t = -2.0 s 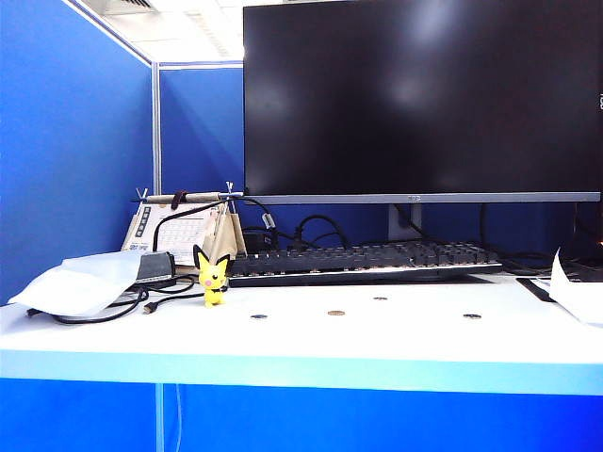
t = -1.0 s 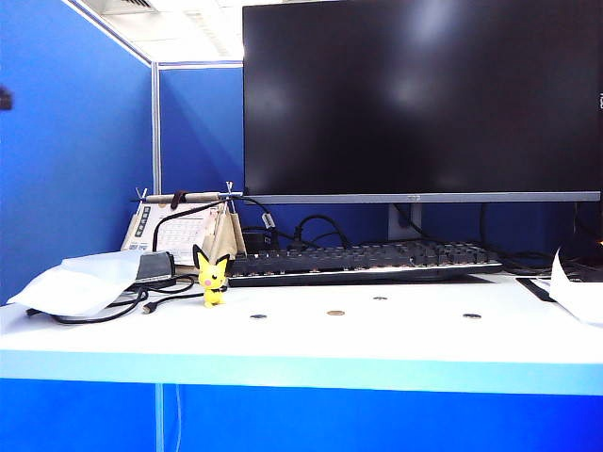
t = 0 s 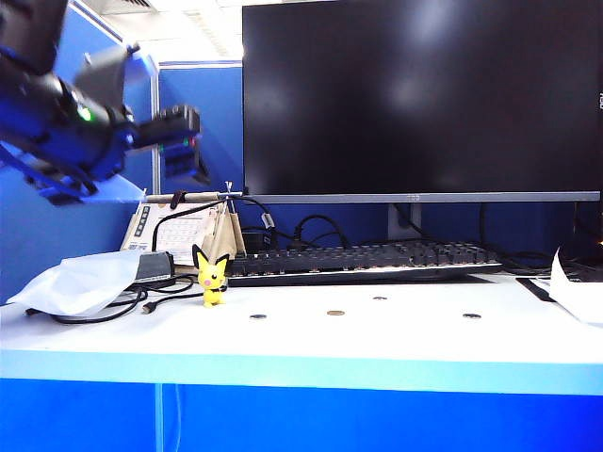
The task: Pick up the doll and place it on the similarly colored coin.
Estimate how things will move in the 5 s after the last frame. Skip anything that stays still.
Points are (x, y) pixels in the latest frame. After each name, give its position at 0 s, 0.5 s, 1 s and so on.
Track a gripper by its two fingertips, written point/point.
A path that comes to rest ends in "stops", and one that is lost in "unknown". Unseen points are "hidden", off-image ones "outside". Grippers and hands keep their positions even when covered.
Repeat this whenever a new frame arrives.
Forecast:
yellow Pichu doll: (212, 277) (212, 277) (212, 277) (215, 278) (215, 278) (215, 278) (216, 278) (218, 278) (219, 278) (255, 245) (334, 212)
robot's left gripper: (149, 194)/(213, 181) (177, 258)/(234, 243) (182, 276)/(239, 267) (196, 261)/(250, 254) (198, 267)/(250, 260) (200, 279)/(252, 273) (214, 268)/(247, 264) (217, 284)/(238, 281) (220, 283)/(235, 281) (255, 246)/(270, 244) (336, 214)/(352, 211)

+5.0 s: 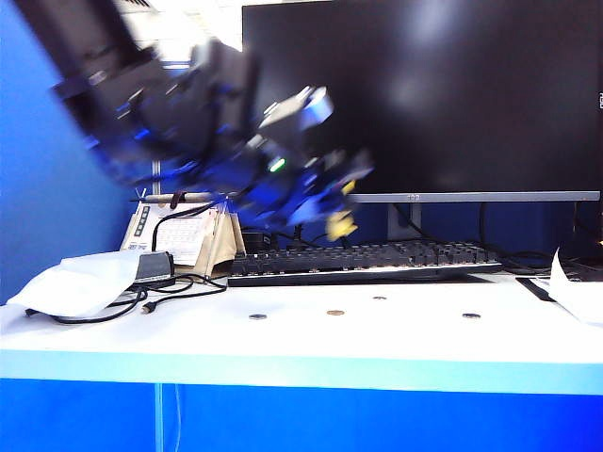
yellow Pichu doll: (337, 210) (339, 251) (334, 271) (333, 284) (336, 286) stops
robot's left gripper: (339, 211)/(355, 208) (341, 249)/(358, 247) (337, 274)/(354, 272) (335, 287)/(352, 286) (336, 288)/(356, 286) (331, 289)/(363, 286) (319, 296)/(374, 292) (316, 290)/(374, 283) (326, 231)/(384, 222) (307, 108)/(316, 105) (132, 28)/(133, 27)

